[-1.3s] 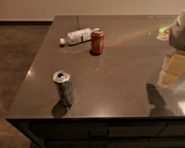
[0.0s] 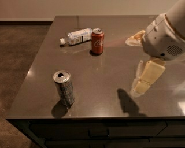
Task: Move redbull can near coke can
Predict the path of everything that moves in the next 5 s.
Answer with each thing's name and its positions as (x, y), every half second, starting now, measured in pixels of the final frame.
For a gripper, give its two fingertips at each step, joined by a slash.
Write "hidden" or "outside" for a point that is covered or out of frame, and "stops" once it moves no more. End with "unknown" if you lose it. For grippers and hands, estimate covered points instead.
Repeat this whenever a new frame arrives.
silver Red Bull can: (64, 88) (64, 88) (64, 88) (64, 88) (64, 88) (64, 88) (64, 88) (64, 87) (68, 82) (79, 67) (89, 53)
robot gripper: (134, 94)/(127, 42) (109, 103)/(106, 49) (86, 108)/(88, 55) (75, 110)/(80, 58) (63, 112)/(72, 61) (55, 110)/(66, 66) (53, 100)/(61, 72) (53, 92)/(59, 75) (58, 83)/(64, 69) (70, 66)/(76, 53) (81, 51)/(86, 40)

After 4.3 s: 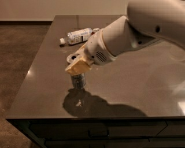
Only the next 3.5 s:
silver Red Bull can: (76, 71) (86, 57) (92, 50) (97, 47) (99, 48) (100, 50) stops
robot gripper: (66, 71)/(73, 58) (77, 56)/(83, 44) (84, 47)/(89, 37) (89, 43)/(94, 34) (92, 45)/(97, 35) (93, 46)/(98, 37) (92, 49)/(100, 36) (90, 52)/(101, 36)

